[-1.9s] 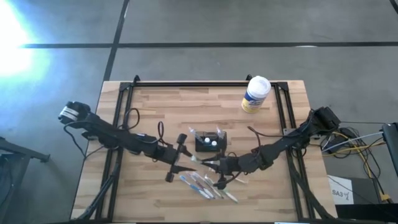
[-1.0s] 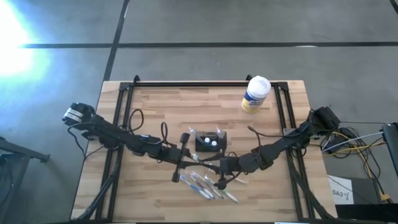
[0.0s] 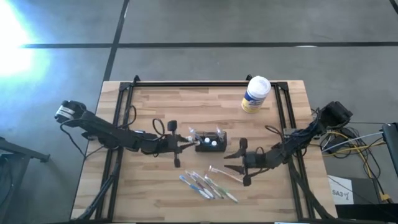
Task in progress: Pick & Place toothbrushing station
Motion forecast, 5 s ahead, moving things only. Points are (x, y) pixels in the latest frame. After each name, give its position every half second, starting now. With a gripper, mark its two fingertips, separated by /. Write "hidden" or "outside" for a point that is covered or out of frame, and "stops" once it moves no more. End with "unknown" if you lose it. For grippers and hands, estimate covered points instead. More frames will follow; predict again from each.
robot's left gripper: (196, 141)/(196, 142) (201, 139)/(201, 140) (201, 141)/(201, 142) (199, 140)/(199, 141) (199, 138)/(201, 146) (193, 134)/(195, 146) (170, 138)/(169, 149) (163, 144)/(163, 145) stops
robot's right gripper: (224, 165)/(223, 159) (224, 164)/(224, 159) (224, 163)/(224, 160) (224, 162)/(224, 161) (224, 162)/(224, 162) (224, 162)/(224, 162) (224, 162)/(224, 162) (224, 162)/(224, 162) (231, 170)/(231, 168) (227, 197)/(228, 190) (229, 195)/(230, 190)

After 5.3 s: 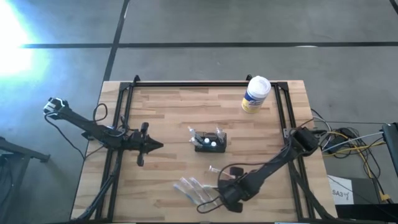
green and white toothbrush: (221, 191) (216, 179) (213, 173) (212, 169) (212, 168) (210, 167) (208, 167) (206, 167) (195, 164) (185, 159) (176, 155)
robot's left gripper: (163, 144)/(162, 145) (163, 145)/(163, 145) (166, 154)/(166, 155) (183, 164)/(182, 168) (203, 159)/(203, 170) (207, 163)/(206, 174) (207, 163)/(206, 172) (207, 167)/(207, 168) (199, 164)/(199, 165) (186, 156)/(186, 157) (185, 149)/(185, 150)
robot's right gripper: (230, 191)/(230, 190) (224, 180)/(224, 180) (209, 174)/(209, 173) (211, 169)/(211, 168) (211, 168)/(211, 168) (209, 166)/(209, 165) (206, 165)/(206, 165) (206, 167)/(206, 164) (206, 169)/(207, 160) (212, 172)/(212, 168) (215, 173)/(215, 173)

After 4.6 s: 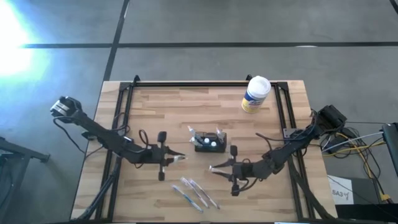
green and white toothbrush: (183, 157) (174, 154) (161, 150) (150, 144) (148, 144) (166, 152) (189, 148) (199, 144) stops
robot's left gripper: (185, 155)/(185, 156) (183, 148)/(184, 150) (164, 148)/(164, 149) (153, 142)/(153, 143) (153, 145)/(153, 146) (168, 152)/(168, 154) (194, 147)/(194, 148) (202, 141)/(202, 142) stops
robot's right gripper: (212, 172)/(212, 168) (218, 173)/(218, 173) (236, 161)/(236, 161) (247, 151)/(247, 151) (250, 147)/(250, 147) stops

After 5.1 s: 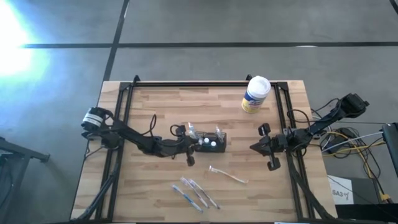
robot's left gripper: (204, 141)/(204, 143) (203, 139)/(205, 146) (202, 140)/(204, 149) (190, 146)/(190, 156) (166, 150)/(166, 150) (162, 148)/(162, 149) (161, 149)/(161, 150) (161, 149)/(161, 149) stops
robot's right gripper: (250, 147)/(250, 147) (250, 147)/(250, 147) (250, 147)/(250, 147) (250, 147)/(250, 147) (248, 144)/(248, 144) (247, 144)/(247, 144) (244, 141)/(244, 141) stops

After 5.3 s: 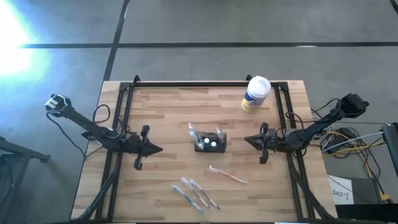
robot's left gripper: (162, 149)/(162, 149) (161, 145)/(161, 146) (163, 141)/(163, 141) (157, 133)/(157, 133) (155, 144)/(155, 144) (159, 144)/(159, 144) (158, 140)/(158, 140) (157, 138)/(157, 139) stops
robot's right gripper: (244, 139)/(244, 139) (243, 142)/(243, 142) (242, 136)/(242, 136) (231, 149)/(231, 149) (228, 151)/(228, 151) (227, 150)/(227, 150) (227, 153)/(227, 153) (225, 159)/(225, 159) (225, 160)/(225, 160) (222, 170)/(225, 164) (225, 176)/(228, 169)

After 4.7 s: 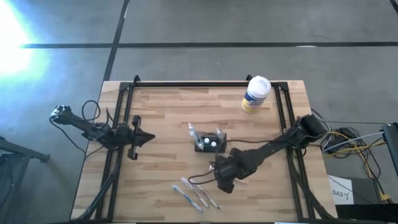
pink and white toothbrush: (228, 175) (228, 175) (228, 175) (224, 176) (221, 178) (217, 174) (216, 163) (216, 160) (210, 160) (208, 161) (207, 162)
robot's left gripper: (156, 137)/(156, 138) (156, 137)/(156, 137) (156, 137)/(156, 138) (155, 136)/(155, 136) (155, 136)/(155, 137) (156, 142)/(155, 142) (169, 148)/(167, 155) (190, 151)/(188, 163) (206, 154)/(205, 167) (207, 153)/(206, 164) (206, 159)/(205, 161)
robot's right gripper: (223, 175)/(226, 168) (226, 178)/(229, 171) (228, 179)/(230, 172) (231, 180)/(231, 180) (222, 182)/(222, 182) (215, 175)/(215, 174) (213, 162)/(213, 162) (214, 160)/(214, 159) (209, 160)/(209, 159) (205, 162)/(205, 161) (204, 160)/(204, 159)

